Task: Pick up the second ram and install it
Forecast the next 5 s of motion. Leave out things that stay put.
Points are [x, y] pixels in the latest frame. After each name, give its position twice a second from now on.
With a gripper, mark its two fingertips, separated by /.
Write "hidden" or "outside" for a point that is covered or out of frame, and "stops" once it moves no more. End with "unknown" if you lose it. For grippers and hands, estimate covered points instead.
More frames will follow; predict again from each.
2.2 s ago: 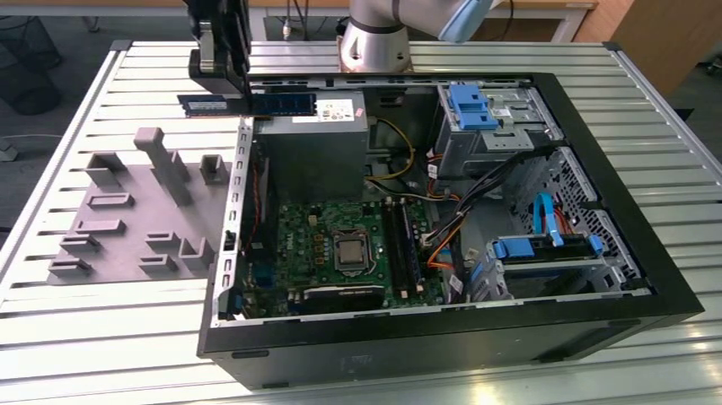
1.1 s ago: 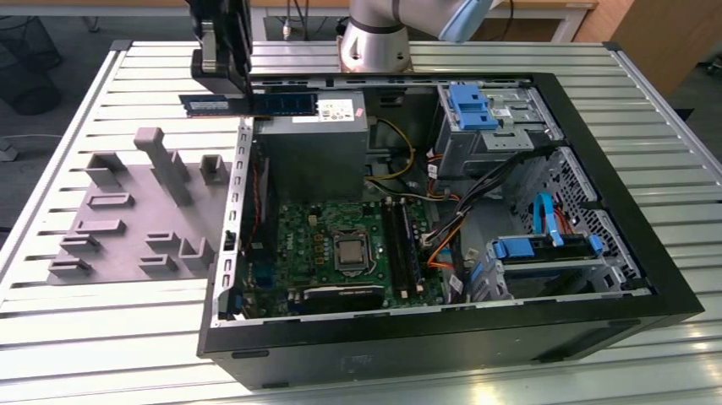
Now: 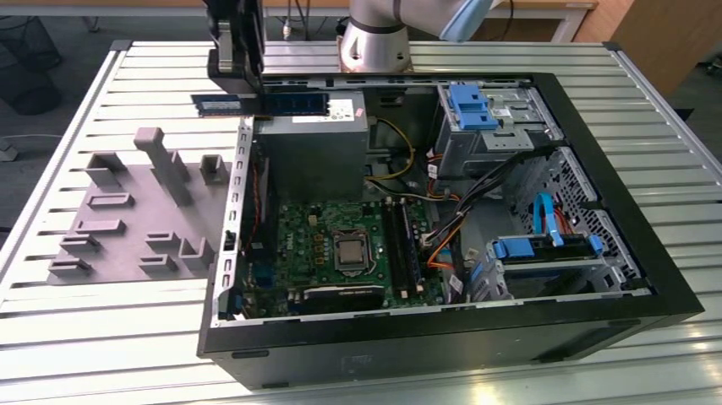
blue RAM stick: [262, 105] [265, 105] [267, 105] [270, 105] [272, 105] [274, 105] [275, 105] stops
gripper: [257, 122]/[256, 125] [260, 122]/[259, 125] [262, 122]/[262, 125] [265, 122]/[264, 125] [267, 122]/[267, 125] [268, 122]/[268, 125] [270, 122]/[269, 125] stops

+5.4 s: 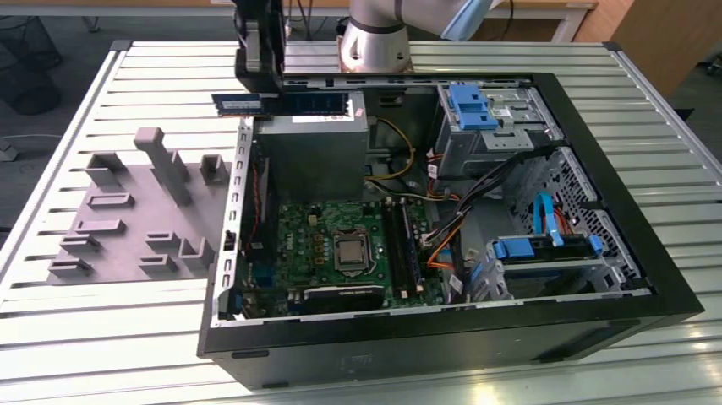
blue RAM stick: [281, 105] [283, 105] [284, 105] [285, 105] [287, 105] [289, 105] [291, 105] [293, 105] [295, 104] stops
gripper: [275, 122]/[275, 125] [277, 122]/[276, 125] [278, 121]/[278, 124] [279, 121]/[279, 124] [281, 121]/[280, 124] [282, 121]/[282, 124] [284, 121]/[284, 124] [287, 121]/[287, 124] [290, 121]/[290, 124] stops

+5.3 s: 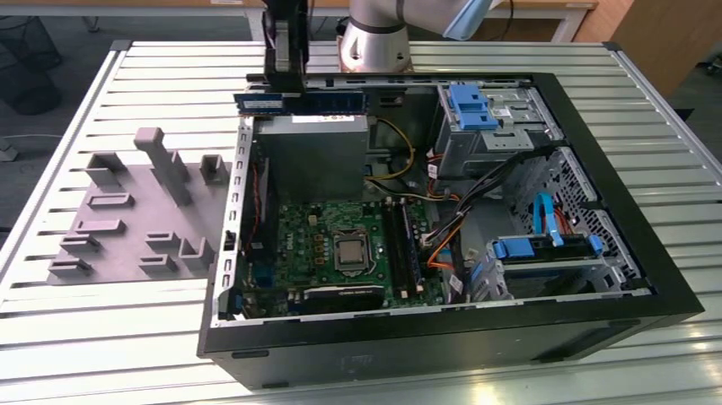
blue RAM stick: [301, 104] [303, 104] [305, 104] [307, 104] [309, 104] [311, 104] [315, 104] [318, 104] [323, 104] [326, 104] [329, 104]
gripper: [296, 121]/[295, 124] [298, 121]/[298, 124] [300, 121]/[300, 124] [302, 121]/[302, 124] [303, 121]/[303, 124] [306, 121]/[306, 124] [308, 121]/[308, 124] [312, 121]/[312, 124] [316, 121]/[316, 124] [320, 121]/[320, 124] [324, 121]/[323, 124]

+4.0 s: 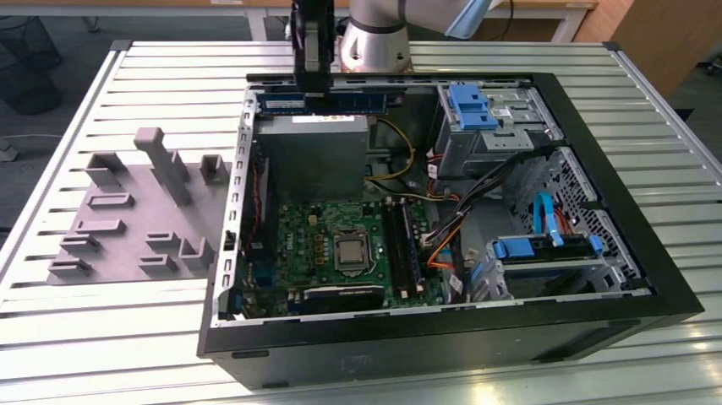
blue RAM stick: [323, 104] [326, 104] [329, 104] [333, 104] [337, 104] [341, 104] [345, 104] stops
gripper: [316, 121]/[316, 124] [320, 121]/[320, 124] [324, 121]/[323, 124] [327, 121]/[327, 123] [331, 120]/[331, 123] [334, 120]/[334, 123] [339, 120]/[339, 123] stops

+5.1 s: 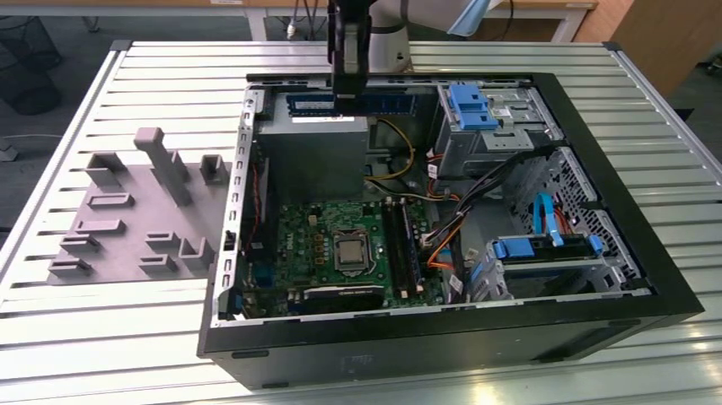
blue RAM stick: [351, 105] [352, 106] [353, 108] [353, 109] [354, 111] [354, 113] [355, 115] [355, 117] stops

